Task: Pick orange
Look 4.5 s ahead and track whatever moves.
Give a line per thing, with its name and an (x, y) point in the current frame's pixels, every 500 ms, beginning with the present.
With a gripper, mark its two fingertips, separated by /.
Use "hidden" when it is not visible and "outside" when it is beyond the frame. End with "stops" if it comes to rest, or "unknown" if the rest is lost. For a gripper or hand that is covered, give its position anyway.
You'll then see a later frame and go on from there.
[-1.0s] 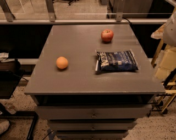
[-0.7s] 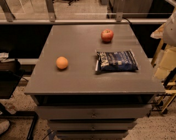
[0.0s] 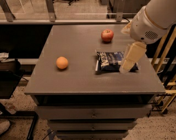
robot gripper: (123, 71)/(122, 31) (117, 72)/(116, 33) (99, 74)/(98, 36) (78, 76)/(80, 39) (66, 76)/(70, 43) (61, 76)/(65, 46) (59, 77)/(63, 49) (60, 75)/(64, 52) (61, 70)/(63, 57) (61, 69)/(62, 59)

